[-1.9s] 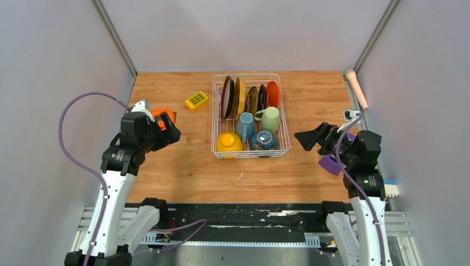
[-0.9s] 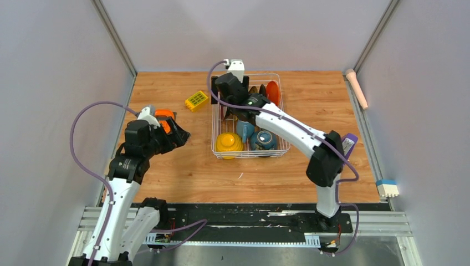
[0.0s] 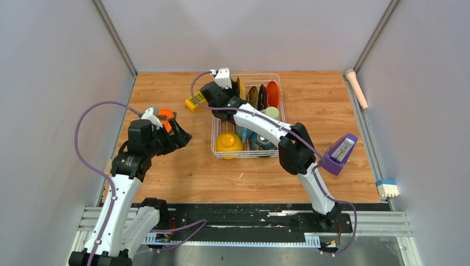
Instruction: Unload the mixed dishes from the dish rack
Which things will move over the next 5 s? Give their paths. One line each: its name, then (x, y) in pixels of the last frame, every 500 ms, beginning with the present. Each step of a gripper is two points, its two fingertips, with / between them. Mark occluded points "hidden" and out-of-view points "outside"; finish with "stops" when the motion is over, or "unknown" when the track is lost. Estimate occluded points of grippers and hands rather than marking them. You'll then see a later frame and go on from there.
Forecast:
cream plate with dark red rim: (227, 98) (227, 98) (226, 97) (226, 94) (226, 85) (232, 119) (235, 145) (229, 145) (221, 155) (205, 159) (181, 162)
robot's left gripper: (173, 143)/(190, 136) (172, 144)/(190, 137) (172, 144)/(189, 137) (172, 145)/(190, 137) (176, 143)/(193, 135) (197, 139)/(206, 135) (211, 144)/(218, 141) (205, 145)/(213, 141) (206, 146)/(208, 145) (190, 157)/(192, 155) (164, 168)/(166, 164)
robot's right gripper: (225, 97)/(238, 96) (227, 95)/(236, 96) (228, 94)/(232, 94) (226, 91)/(230, 91) (232, 76)/(237, 76) (249, 114)/(253, 115) (245, 139)/(247, 141) (241, 140)/(243, 142) (230, 137)/(236, 145) (252, 128)/(263, 137) (268, 127)/(281, 137)

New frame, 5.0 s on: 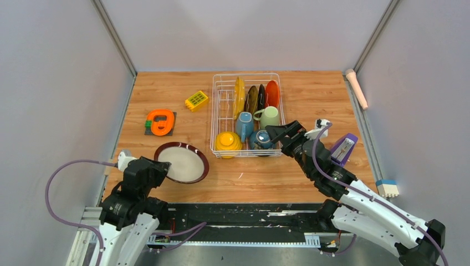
yellow bowl: (228, 143) (228, 143) (228, 143) (228, 143) (228, 143) (228, 143) (229, 144) (230, 144) (231, 144) (234, 146) (239, 149)
round dark blue mug: (262, 140) (262, 140) (262, 140) (262, 140) (262, 140) (262, 140) (263, 140) (264, 140) (265, 140) (268, 141) (272, 143)
robot's left gripper: (166, 166)/(168, 162) (163, 178)/(165, 174) (167, 168)/(169, 163) (166, 176)/(171, 162) (157, 173)/(164, 155) (150, 161)/(167, 147) (154, 160)/(173, 148) stops
robot's right gripper: (267, 127)/(280, 137) (267, 130)/(282, 139) (257, 136)/(275, 138) (246, 135)/(266, 135) (235, 104)/(258, 105) (238, 93)/(254, 94) (237, 98)/(246, 98) (239, 97)/(245, 97) (239, 93)/(245, 93) (242, 90)/(247, 89) (245, 85)/(250, 84)

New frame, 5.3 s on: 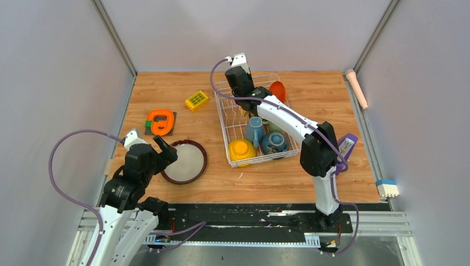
yellow polka-dot scalloped plate: (244, 91) (248, 79) (253, 112) (252, 151) (250, 155) (249, 154) (247, 154) (246, 154) (237, 155) (205, 159) (180, 162)
robot's left gripper: (156, 161)/(174, 149) (161, 160)/(178, 149) (190, 149)/(204, 145) (212, 148)/(219, 146) (223, 156)/(227, 152) (230, 156)/(231, 154) (235, 156)/(237, 154) (237, 155)/(238, 153) (232, 152)/(234, 150) (193, 153)/(195, 150) (170, 171)/(173, 166)
robot's right gripper: (246, 84)/(251, 83) (257, 54)/(263, 54) (266, 108)/(271, 109) (265, 147)/(267, 149) (262, 146)/(263, 148) (260, 148)/(262, 150) (257, 149)/(258, 151) (257, 142)/(262, 148) (265, 136)/(273, 145) (270, 137)/(278, 147) (270, 137)/(279, 147)

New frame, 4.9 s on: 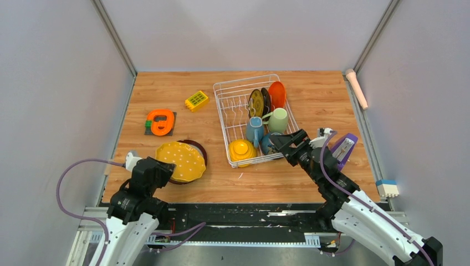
robot's left gripper: (171, 169)/(174, 164) (171, 172)/(174, 168) (171, 174)/(177, 162) (170, 178)/(180, 160) (166, 171)/(178, 154) (183, 152)/(200, 146) (188, 155)/(204, 150) stops
robot's right gripper: (270, 137)/(279, 147) (270, 137)/(279, 148) (270, 138)/(280, 148) (271, 138)/(281, 148) (265, 128)/(281, 135) (248, 104)/(270, 104) (251, 100)/(266, 99) (255, 102)/(267, 101) (259, 101)/(265, 101) (261, 100)/(263, 100) (262, 91)/(264, 91)

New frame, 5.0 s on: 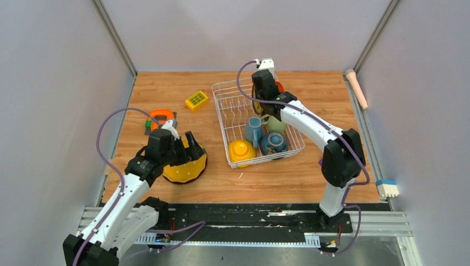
olive-yellow patterned plate: (258, 98) (247, 108) (245, 147) (244, 157) (244, 158) (242, 158) (241, 158) (235, 154) (210, 152) (181, 160) (180, 164)
robot's left gripper: (187, 157)/(204, 151) (188, 152)/(205, 148) (203, 147)/(214, 144) (221, 153)/(227, 151) (217, 154)/(224, 152) (226, 155)/(228, 155) (229, 155)/(229, 155) (226, 151)/(226, 151) (194, 153)/(194, 153) (166, 167)/(166, 167) (166, 170)/(167, 169)
robot's right gripper: (262, 91)/(265, 91) (254, 102)/(256, 102) (253, 145)/(254, 146) (248, 151)/(249, 151) (254, 150)/(255, 151) (247, 154)/(248, 154) (245, 153)/(248, 154) (245, 148)/(256, 152) (256, 142)/(268, 146) (260, 143)/(272, 148) (259, 144)/(271, 149)

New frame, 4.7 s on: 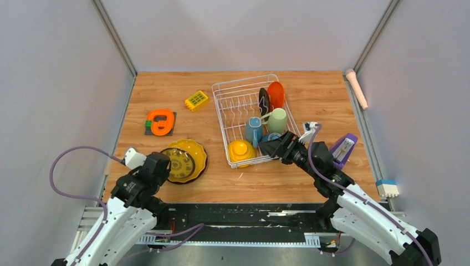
olive-yellow patterned plate: (177, 164) (182, 163) (184, 160) stops
black plate: (264, 102) (264, 102) (264, 102) (264, 102) (264, 102) (264, 102) (264, 102) (266, 98) (266, 90) (266, 95) (258, 124)
robot's left gripper: (164, 170)/(164, 170) (166, 171)/(170, 166) (162, 171)/(177, 156) (161, 159)/(179, 147) (165, 160)/(184, 150) (166, 160)/(185, 151) (166, 160)/(185, 151) (166, 161)/(185, 151) (165, 161)/(184, 151) (163, 162)/(182, 151) (188, 150)/(204, 147)
robot's right gripper: (259, 144)/(271, 149) (259, 144)/(272, 149) (264, 139)/(278, 144) (262, 104)/(283, 107) (260, 97)/(274, 96) (265, 98)/(272, 97) (267, 100)/(270, 99) (268, 98)/(271, 98) (272, 84)/(274, 84) (275, 88)/(277, 88) (262, 123)/(264, 123)

